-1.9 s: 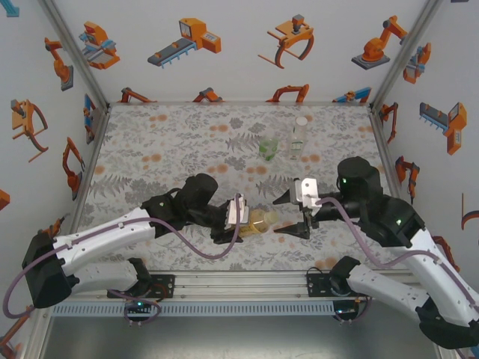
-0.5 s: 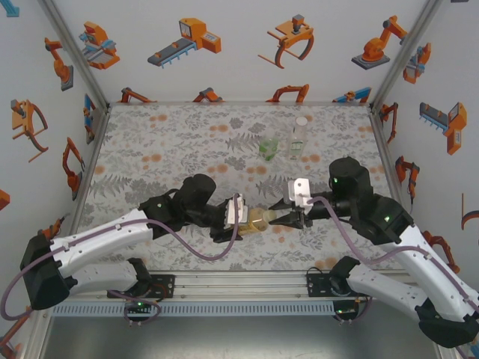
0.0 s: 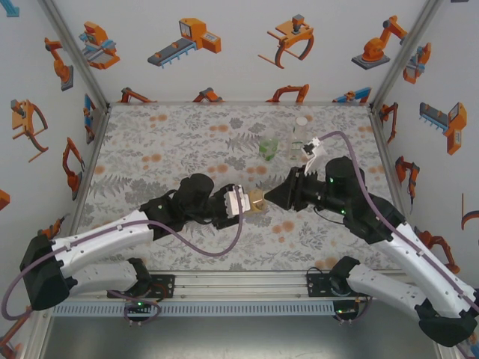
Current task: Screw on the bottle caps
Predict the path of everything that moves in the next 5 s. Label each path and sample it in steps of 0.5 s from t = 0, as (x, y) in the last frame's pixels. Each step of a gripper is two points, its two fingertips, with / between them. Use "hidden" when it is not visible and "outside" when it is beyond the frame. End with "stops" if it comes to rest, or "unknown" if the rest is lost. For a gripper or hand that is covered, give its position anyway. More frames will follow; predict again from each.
yellow bottle with cap: (249, 203) (249, 200) (249, 210) (248, 220) (248, 222) (248, 222) (248, 222) (247, 216) (246, 204) (247, 197) (247, 189)
robot's left gripper: (248, 200)/(250, 216) (248, 198)/(251, 214) (249, 207)/(250, 224) (245, 220)/(244, 237) (245, 221)/(243, 238) (245, 221)/(243, 238) (245, 221)/(243, 238) (244, 215)/(244, 232) (244, 200)/(247, 216) (244, 193)/(249, 209) (240, 180)/(250, 208)
robot's right gripper: (270, 180)/(276, 179) (273, 177)/(279, 179) (271, 183)/(283, 174) (267, 227)/(265, 204) (264, 225)/(262, 208) (263, 224)/(261, 209) (263, 223)/(262, 210) (260, 210)/(261, 200) (266, 180)/(272, 180) (269, 172)/(275, 175) (263, 167)/(270, 169)

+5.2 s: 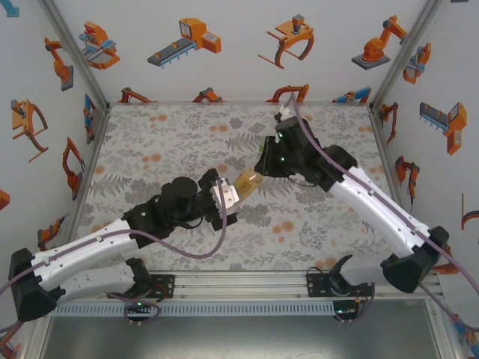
yellow bottle with cap: (246, 185) (245, 160) (243, 151) (242, 143) stops
robot's left gripper: (233, 181)/(244, 209) (215, 187)/(231, 215) (212, 190)/(228, 217) (211, 190)/(227, 217) (210, 192)/(227, 218) (210, 193)/(227, 218) (208, 188)/(227, 212) (195, 173)/(218, 190) (176, 166)/(201, 178) (150, 174)/(177, 181) (139, 178)/(166, 179)
robot's right gripper: (258, 154)/(267, 155) (245, 129)/(254, 128) (238, 115)/(246, 113) (237, 114)/(245, 112) (234, 115)/(245, 113) (231, 112)/(246, 108) (231, 113)/(258, 105) (259, 130)/(286, 118) (296, 155)/(322, 143) (321, 171)/(348, 168) (324, 170)/(350, 173)

